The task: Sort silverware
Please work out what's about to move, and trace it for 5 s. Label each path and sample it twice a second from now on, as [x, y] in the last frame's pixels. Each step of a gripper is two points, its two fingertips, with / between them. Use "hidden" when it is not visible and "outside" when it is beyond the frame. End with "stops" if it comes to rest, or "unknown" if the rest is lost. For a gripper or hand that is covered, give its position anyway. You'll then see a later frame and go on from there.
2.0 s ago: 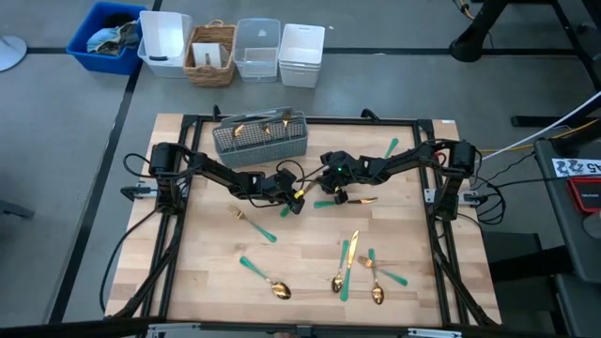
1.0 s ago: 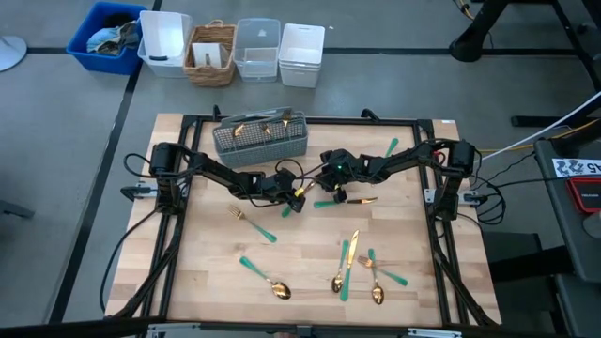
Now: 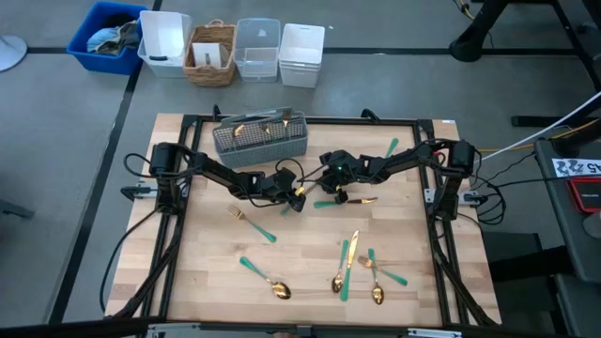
gold knife with green handle: [301, 193] [306, 183] [298, 158] [289, 141] [278, 130] [276, 134] [268, 124] [277, 123] [273, 129] [269, 134] [268, 135]
robot's left gripper: [304, 197]/[305, 198] [304, 192]/[305, 193] [281, 171]/[282, 172] [259, 166]/[260, 168] [253, 162]/[255, 164] [249, 163]/[251, 165] [248, 163]/[250, 165] [248, 163]/[250, 165] [248, 163]/[250, 165] [254, 189]/[255, 191] [254, 216]/[256, 217]
robot's right gripper: [317, 183]/[316, 183] [322, 180]/[322, 179] [312, 165]/[312, 165] [296, 123]/[296, 123] [293, 112]/[293, 111] [286, 119]/[286, 119] [283, 108]/[283, 108] [286, 113]/[286, 113] [283, 118]/[280, 117] [291, 107]/[290, 105] [327, 115]/[326, 112]

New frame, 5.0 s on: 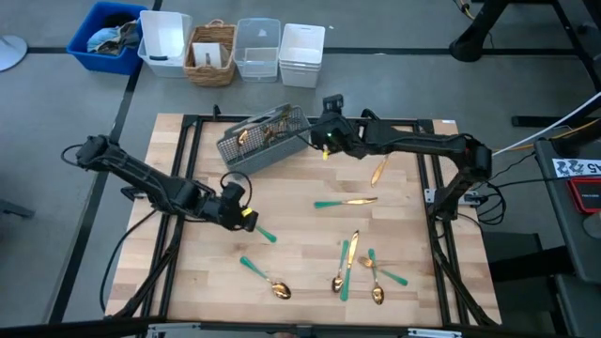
gold fork with green handle: [253, 224] [253, 224] [253, 224] [253, 224] [253, 224] [252, 227] [252, 229] [263, 226] [281, 203] [304, 150] [291, 125]
robot's left gripper: [254, 216]/[256, 217] [250, 231]/[253, 231] [251, 227]/[253, 226] [250, 222]/[252, 220] [249, 222]/[251, 220] [249, 221]/[251, 220] [249, 224]/[251, 223] [254, 220]/[255, 220] [290, 199]/[290, 199] [305, 142]/[305, 142] [291, 110]/[292, 110]
robot's right gripper: [327, 115]/[326, 112] [330, 138]/[330, 135] [327, 146]/[326, 142] [334, 148]/[334, 145] [340, 140]/[340, 136] [345, 132]/[345, 129] [348, 130]/[348, 126] [354, 126]/[354, 123] [357, 121]/[358, 118] [356, 129]/[356, 127] [357, 144]/[357, 142]

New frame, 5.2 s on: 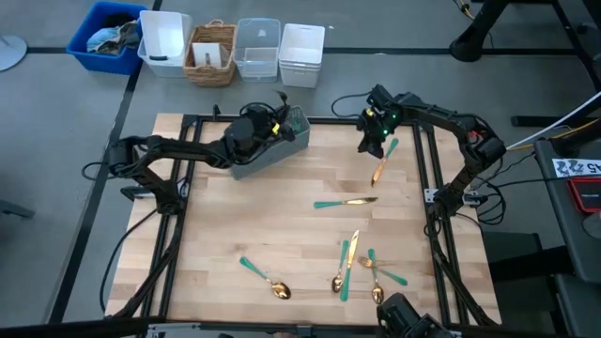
gold fork with green handle: [285, 115] [285, 118] [287, 125] [288, 131] stops
robot's left gripper: [288, 105]/[288, 106] [282, 114]/[282, 115] [279, 125]/[281, 126] [277, 130]/[282, 134] [284, 140]/[287, 144] [287, 177]/[289, 182] [290, 196]/[291, 201] [292, 201]/[293, 205] [296, 204]/[298, 209] [297, 205]/[298, 209] [296, 222]/[296, 227]
robot's right gripper: [359, 152]/[359, 150] [351, 160]/[350, 157] [341, 179]/[340, 176] [344, 196]/[343, 193] [344, 207]/[344, 204] [361, 205]/[361, 202] [358, 210]/[357, 207] [355, 208]/[354, 205] [342, 205]/[342, 201] stops

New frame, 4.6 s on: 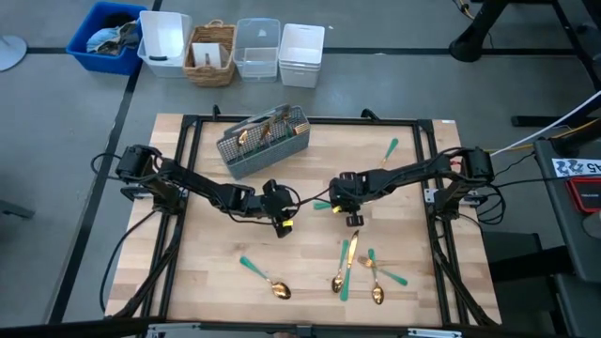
gold knife with green handle: [345, 203] [345, 203] [345, 203] [345, 204] [342, 206] [339, 209] [336, 212] [334, 212] [333, 212] stops
robot's left gripper: [297, 206]/[298, 211] [295, 224]/[296, 229] [295, 225]/[296, 231] [295, 225]/[296, 231] [295, 225]/[296, 230] [304, 220]/[305, 226] [322, 207]/[323, 212] [330, 210]/[330, 215] [323, 209]/[324, 214] [318, 216]/[318, 217] [317, 218]/[318, 220]
robot's right gripper: [343, 206]/[342, 203] [342, 208]/[342, 204] [341, 209]/[340, 203] [341, 209]/[340, 207] [334, 211]/[334, 210] [325, 214]/[324, 212] [341, 199]/[341, 197] [349, 195]/[349, 193] [350, 195]/[350, 193] [349, 205]/[349, 203] [344, 210]/[344, 208]

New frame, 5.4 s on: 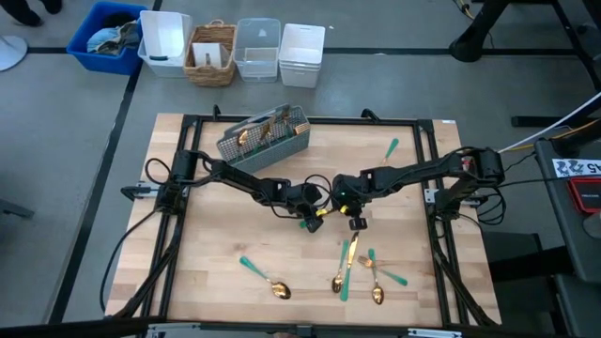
robot's right gripper: [341, 213]/[341, 210] [337, 215]/[335, 207] [331, 216]/[329, 208] [330, 219]/[328, 211] stops

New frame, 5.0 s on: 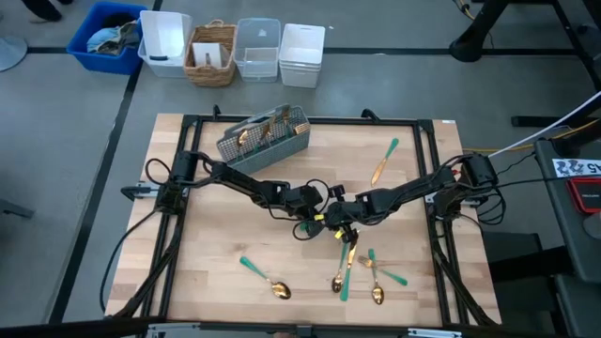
robot's right gripper: [329, 214]/[329, 213] [335, 221]/[334, 219] [345, 219]/[343, 211] [346, 213]/[344, 203] [342, 211]/[340, 203] [334, 222]/[331, 214] [330, 228]/[328, 220] [330, 227]/[330, 226] [331, 230]/[330, 224] [333, 230]/[332, 226] [335, 232]/[334, 230]

